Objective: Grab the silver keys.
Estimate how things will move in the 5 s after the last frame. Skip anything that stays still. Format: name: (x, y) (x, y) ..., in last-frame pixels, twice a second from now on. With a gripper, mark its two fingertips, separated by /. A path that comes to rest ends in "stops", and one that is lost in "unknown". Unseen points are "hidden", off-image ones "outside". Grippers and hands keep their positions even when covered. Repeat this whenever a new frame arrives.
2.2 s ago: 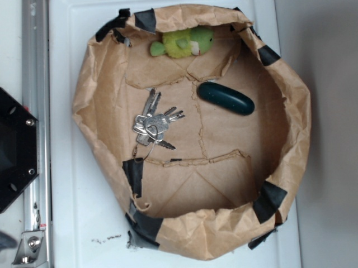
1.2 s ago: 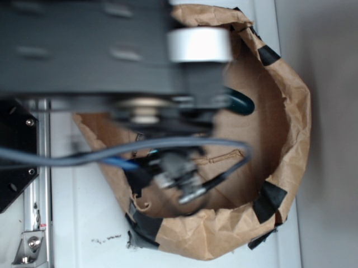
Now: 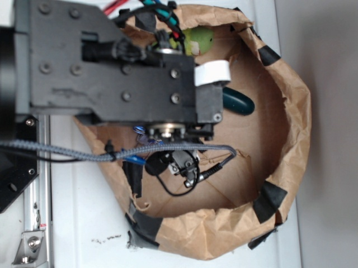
robot's right gripper: (153, 109)/(178, 159) (153, 109)/(177, 159) (154, 111)/(180, 160) (151, 117)/(184, 159) (152, 122)/(186, 162) (160, 124)/(192, 162) (158, 121)/(189, 160) (153, 130)/(182, 172) (154, 132)/(180, 175) (151, 132)/(177, 176) (140, 124)/(166, 168)

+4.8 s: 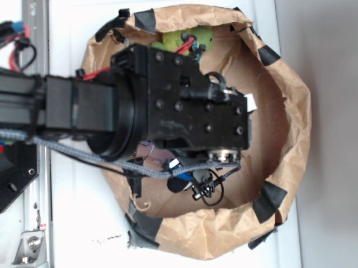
robot's right gripper: (151, 132)/(177, 176) (120, 107)/(146, 151) (118, 103)/(144, 147) (105, 112)/(131, 156) (116, 119)/(148, 160) (116, 135)/(147, 173) (120, 141)/(151, 178) (136, 141)/(167, 177) (144, 147)/(163, 169) (147, 152)/(155, 162) (145, 148)/(153, 158)

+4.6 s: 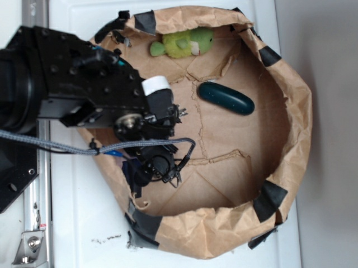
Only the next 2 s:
robot's right gripper: (147, 151)/(155, 161) (142, 148)/(150, 158) (158, 170)/(166, 184) (209, 165)/(219, 181) (213, 162)/(223, 178)

